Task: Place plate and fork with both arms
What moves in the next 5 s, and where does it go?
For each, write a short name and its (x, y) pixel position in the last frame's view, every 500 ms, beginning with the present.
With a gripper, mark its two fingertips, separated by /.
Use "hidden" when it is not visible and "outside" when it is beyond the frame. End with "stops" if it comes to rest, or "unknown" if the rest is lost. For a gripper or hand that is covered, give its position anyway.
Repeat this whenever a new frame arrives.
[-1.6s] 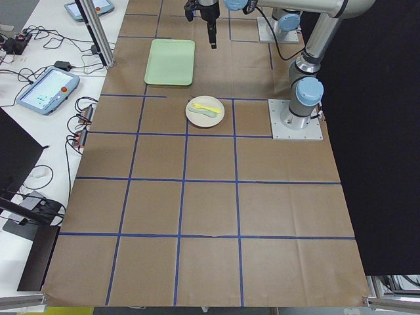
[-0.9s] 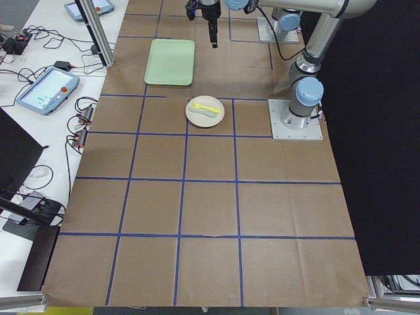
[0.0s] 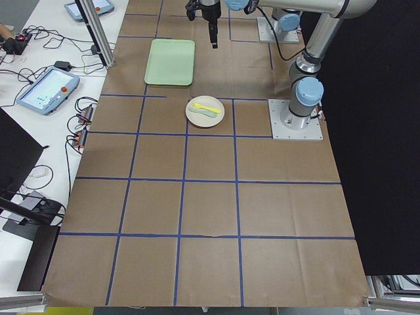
cream round plate: (205, 112) (205, 112) (205, 112) (205, 112) (205, 112) (205, 112) (204, 110) (202, 106) (197, 93) (185, 73) (172, 63)
yellow plastic fork: (206, 108) (206, 108) (206, 108) (206, 108) hidden hidden hidden (204, 103) (198, 90) hidden hidden
pale green spoon: (203, 112) (203, 112) (203, 112) (203, 112) (203, 112) (203, 112) (203, 111) (201, 108) (195, 94) hidden hidden
robot's left gripper: (215, 48)/(215, 35) (211, 68)/(212, 54) (205, 101)/(208, 85) (200, 124)/(203, 108) (203, 133)/(205, 116) (206, 131)/(207, 120) (207, 126)/(207, 125) (203, 120)/(203, 119) (199, 107)/(199, 106) (188, 87)/(188, 87) (173, 77)/(173, 76)

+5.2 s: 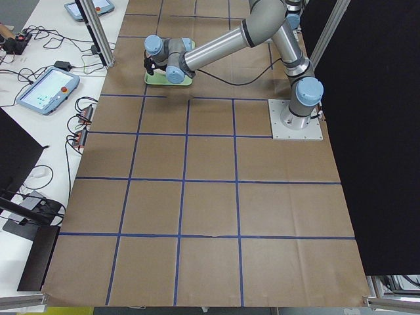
robot's left gripper: (172, 74)/(171, 73) (174, 72)/(174, 71) (174, 71)/(174, 71) (176, 73)/(173, 67) (180, 69)/(174, 55) (187, 66)/(184, 52) (196, 55)/(196, 41) (211, 40)/(212, 27) (212, 45)/(214, 32) (211, 46)/(213, 33) (210, 48)/(213, 35)
robot's right gripper: outside outside outside outside outside outside (191, 0)/outside (176, 27)/(179, 18) (171, 45)/(174, 36) (171, 51)/(173, 46) (170, 56)/(172, 51)

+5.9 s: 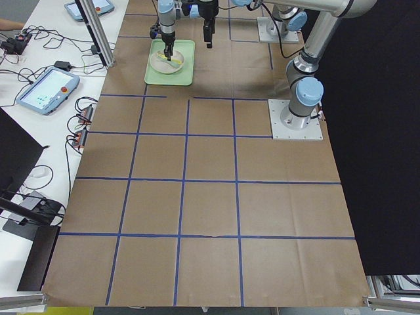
yellow plastic fork: (169, 59) (169, 59) (169, 59) (169, 59) (169, 57) (169, 55) (168, 47) (167, 39) (167, 37) (168, 40) (169, 44)
robot's right gripper: (169, 60)/(171, 55) (168, 60)/(170, 55) (169, 61)/(170, 56) (169, 61)/(170, 57) (169, 60)/(170, 58) (169, 58)/(169, 57) (168, 50)/(168, 49) (166, 40)/(167, 39) (169, 40)/(169, 39) (170, 45)/(170, 44) (167, 46)/(168, 39)

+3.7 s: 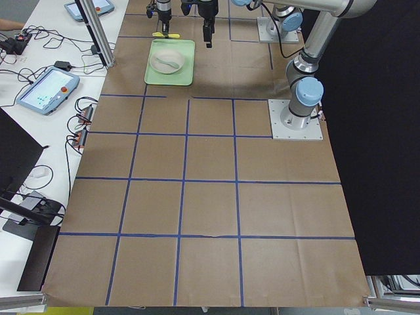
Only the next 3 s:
yellow plastic fork: (166, 35) (167, 38) (169, 42) (170, 45) stops
robot's right gripper: (167, 38)/(167, 37) (170, 43)/(170, 42) (169, 45)/(169, 44) (166, 43)/(168, 34) (172, 22)/(173, 13) (188, 1)/outside outside

